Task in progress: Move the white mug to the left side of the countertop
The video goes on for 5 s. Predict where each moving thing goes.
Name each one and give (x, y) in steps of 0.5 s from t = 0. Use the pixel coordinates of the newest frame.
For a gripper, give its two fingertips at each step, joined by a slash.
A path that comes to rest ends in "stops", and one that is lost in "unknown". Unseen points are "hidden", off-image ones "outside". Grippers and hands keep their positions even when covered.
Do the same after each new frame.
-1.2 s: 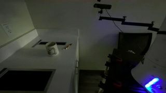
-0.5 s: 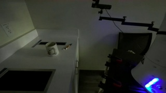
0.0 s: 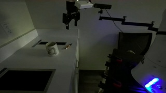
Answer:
white printed mug: (52, 49) (52, 49) (52, 49) (52, 49) (52, 50) (52, 50) (58, 51) (62, 55) (62, 59) (62, 61) (61, 60)
gripper: (75, 26)/(68, 29) (66, 36)/(57, 38) (60, 41)/(51, 43) (58, 44)/(53, 45) (57, 46)/(56, 47) (55, 46)/(55, 47) (62, 44)/(62, 44) (64, 49)/(64, 50) (65, 53)/(65, 54) (65, 54)/(65, 55) (64, 54)/(63, 54)

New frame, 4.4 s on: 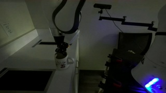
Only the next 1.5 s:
gripper: (65, 54)/(65, 55) (64, 54)/(64, 55) (62, 52)/(61, 54) (63, 39)/(57, 43)

